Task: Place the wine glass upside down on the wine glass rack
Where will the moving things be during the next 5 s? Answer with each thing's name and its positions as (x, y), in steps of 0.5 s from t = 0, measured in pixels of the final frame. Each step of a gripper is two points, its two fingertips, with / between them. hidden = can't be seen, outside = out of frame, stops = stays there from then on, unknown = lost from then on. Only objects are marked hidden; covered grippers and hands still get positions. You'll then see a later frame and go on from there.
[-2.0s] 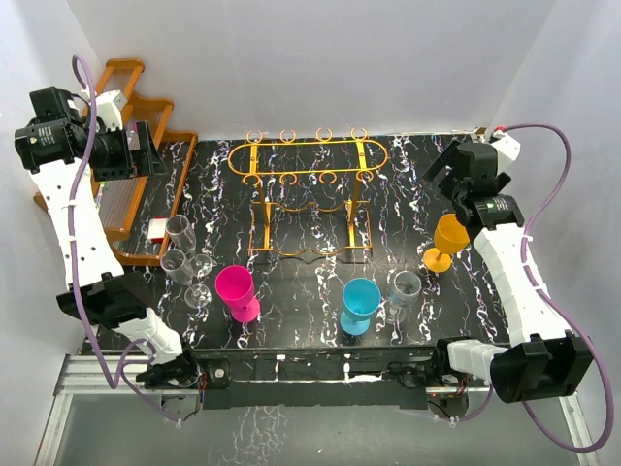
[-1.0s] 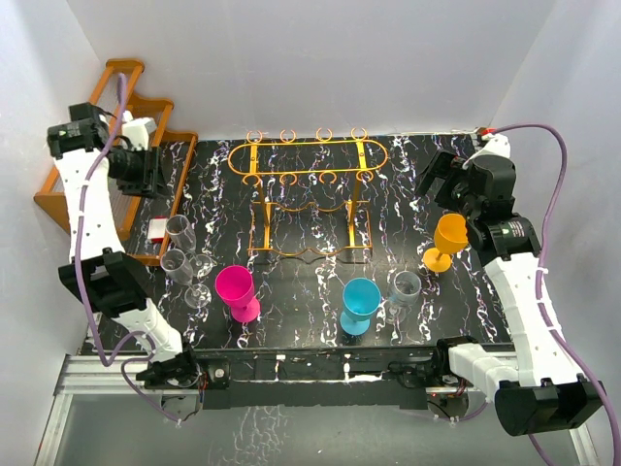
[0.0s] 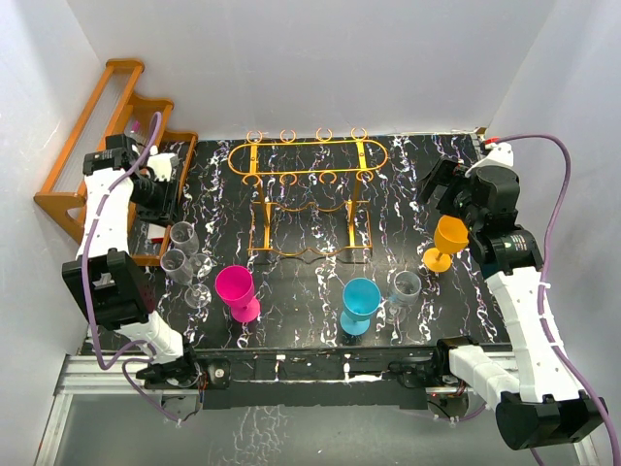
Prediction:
clear champagne flute: (189, 247) (187, 245) (185, 244) (185, 245) (185, 246) (186, 245) (184, 228) (165, 140) (174, 73) (184, 74) (202, 82)
robot's left gripper: (168, 226)/(179, 226) (162, 220)/(176, 221) (150, 197)/(167, 199) (157, 208)/(172, 210) (159, 221)/(173, 223) (163, 228)/(174, 230) (165, 225)/(167, 225) (137, 131)/(140, 132) (134, 87)/(138, 89) (148, 95)/(151, 96) (168, 100)/(169, 101)
robot's right gripper: (419, 182)/(455, 193) (419, 182)/(455, 193) (419, 182)/(455, 193) (417, 183)/(452, 193) (417, 183)/(452, 193) (417, 185)/(452, 196) (417, 186)/(452, 196) (434, 167)/(474, 177) (394, 103)/(418, 98) (282, 102)/(289, 92) (241, 92)/(246, 83)

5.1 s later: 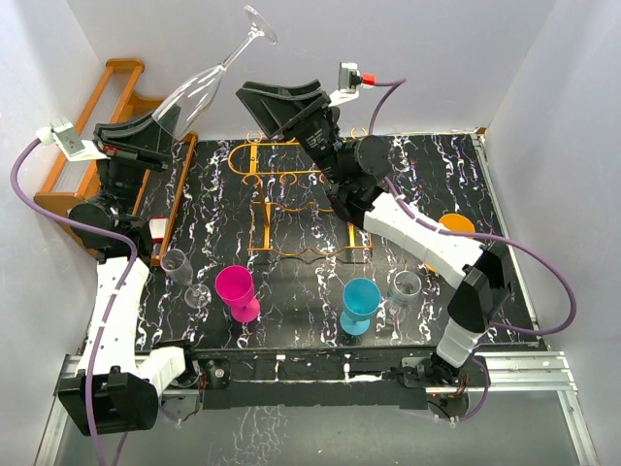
clear champagne flute: (208, 84) (219, 91) (226, 94) (265, 76) (360, 37) (450, 70) (425, 93) (399, 115) (378, 127) (366, 133) (358, 138)
robot's left gripper: (174, 103)/(175, 103) (185, 108)/(186, 109) (195, 111)/(196, 112) (196, 107)/(200, 110) (181, 103)/(209, 114) (151, 120)/(186, 125) (129, 143)/(171, 149) (124, 149)/(166, 154) (141, 157)/(180, 164) (169, 168)/(203, 178) (167, 170)/(201, 180)
robot's right gripper: (240, 89)/(246, 83) (234, 74)/(237, 71) (236, 73)/(236, 72) (236, 68)/(237, 67) outside (441, 66)/(445, 66) (410, 94)/(413, 92) (393, 108)/(395, 105) (364, 123)/(366, 119) (362, 128)/(363, 123) (348, 133)/(349, 128)

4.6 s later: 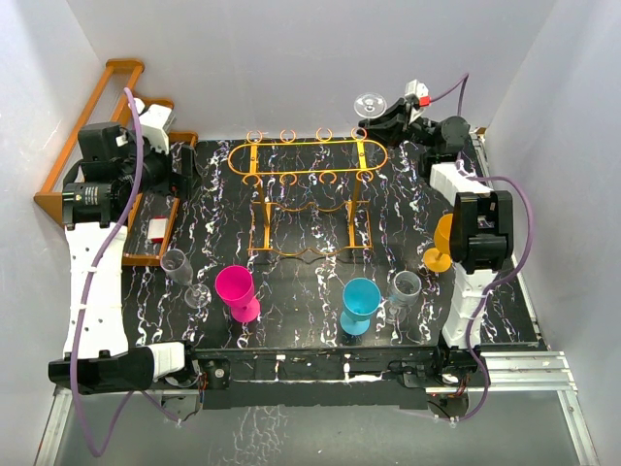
clear champagne flute: (365, 134) (355, 140) (356, 146) (356, 152) (356, 155) stops
clear champagne flute: (184, 277) (184, 277) (184, 277) (184, 277) (184, 277) (184, 277) (187, 274) (188, 264) (181, 225) (163, 146) (167, 91)
robot's left gripper: (170, 170)/(203, 179) (166, 170)/(200, 181) (165, 170)/(200, 180) (162, 172)/(198, 182) (151, 205)/(180, 219) (158, 245)/(172, 252) (166, 252)/(176, 257) (171, 250)/(172, 251) (160, 214)/(162, 215) (134, 137)/(136, 137) (132, 108)/(135, 109)
robot's right gripper: (358, 129)/(359, 124) (348, 134)/(349, 129) (351, 145)/(352, 140) (352, 148)/(352, 143) (352, 154)/(352, 149) (352, 154)/(353, 149) (352, 154)/(353, 149) (352, 156)/(353, 149) (356, 165)/(364, 135) (382, 134)/(406, 113) (424, 88)/(462, 87)

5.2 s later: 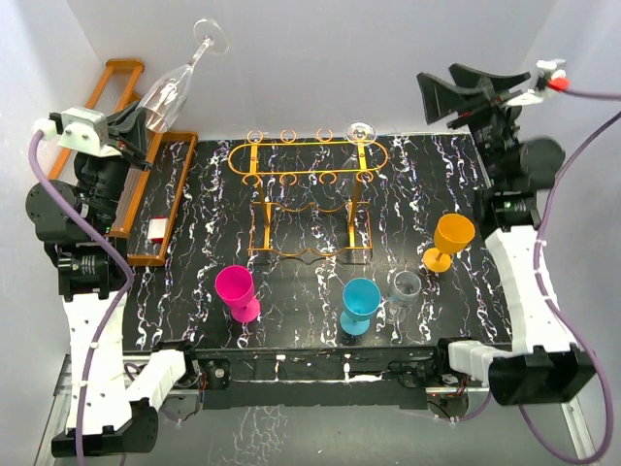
clear champagne flute: (180, 82) (208, 83) (227, 93) (233, 100) (238, 106) (241, 109) (238, 109) (309, 102) (372, 175) (357, 224) (362, 222)
robot's left gripper: (140, 102)/(142, 102) (162, 105)/(163, 106) (181, 118)/(182, 119) (186, 122)/(188, 123) (189, 125)/(190, 125) (191, 127)/(192, 128) (185, 124)/(200, 133) (183, 135)/(217, 152) (198, 208)/(223, 227) (204, 242)/(224, 258) (207, 256)/(224, 270)
robot's right gripper: (418, 73)/(449, 65) (280, 121)/(282, 112) (269, 97)/(267, 91) (257, 99)/(257, 94) (260, 94)/(261, 91) (257, 89)/(257, 88) (255, 87)/(255, 86) (321, 79)/(323, 77) (376, 165)/(379, 163) (353, 215)/(356, 212) (360, 217)/(364, 215)

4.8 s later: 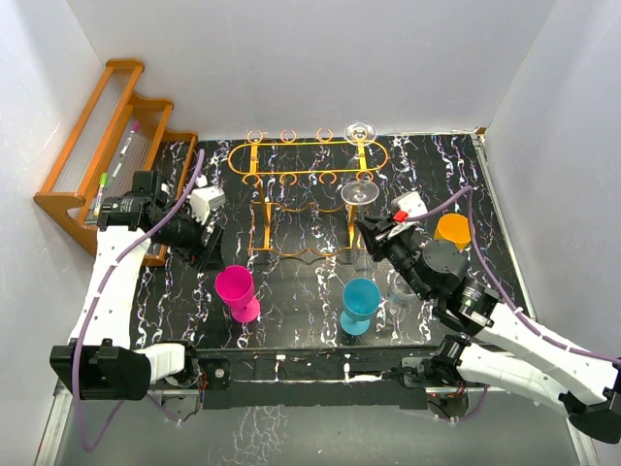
clear champagne flute: (361, 227) (365, 212) (363, 204) (359, 201) stops
pink plastic wine glass: (238, 292) (238, 292) (238, 292) (238, 292) (238, 292) (238, 292) (235, 292) (226, 269) (222, 226) (232, 184) (214, 162)
robot's left gripper: (206, 253)/(224, 268) (211, 258)/(227, 272) (211, 258)/(227, 271) (212, 257)/(227, 270) (212, 259)/(227, 272) (211, 263)/(225, 276) (217, 268)/(223, 273) (214, 259)/(215, 260) (193, 193)/(194, 195) (194, 171)/(195, 173) (173, 169)/(175, 171)
robot's right gripper: (358, 218)/(362, 215) (361, 206)/(365, 204) (364, 193)/(367, 192) (360, 193)/(364, 192) (359, 192)/(363, 191) (365, 186)/(383, 181) (380, 190)/(420, 185) (411, 181)/(453, 181) (409, 181)/(442, 167) (358, 203)/(374, 175) (333, 194)/(331, 171)

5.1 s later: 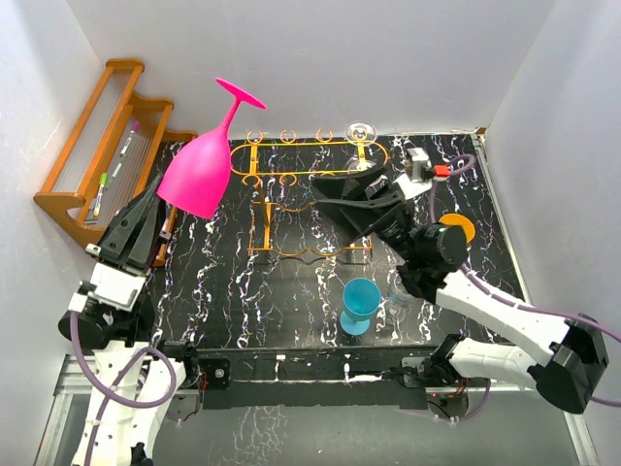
pink plastic wine glass: (207, 158) (214, 178) (222, 187) (227, 191) (230, 190) (237, 187) (299, 200) (328, 236) (325, 220) (317, 216) (323, 209)
robot's left gripper: (164, 173)/(166, 174) (179, 198)/(181, 198) (182, 204)/(184, 205) (187, 206)/(188, 206) (189, 206)/(191, 207) (175, 186)/(219, 211) (165, 162)/(215, 197) (146, 169)/(192, 184) (143, 178)/(188, 193) (141, 184)/(186, 200) (144, 186)/(187, 203)
robot's right gripper: (316, 199)/(313, 178) (271, 170)/(271, 155) (258, 157)/(258, 144) (256, 160)/(255, 147) (246, 160)/(245, 156) (241, 157)/(242, 154) (347, 164)/(348, 162) (324, 218)/(327, 216) (324, 202)/(327, 200) (314, 197)/(317, 196) (322, 191)/(326, 190)

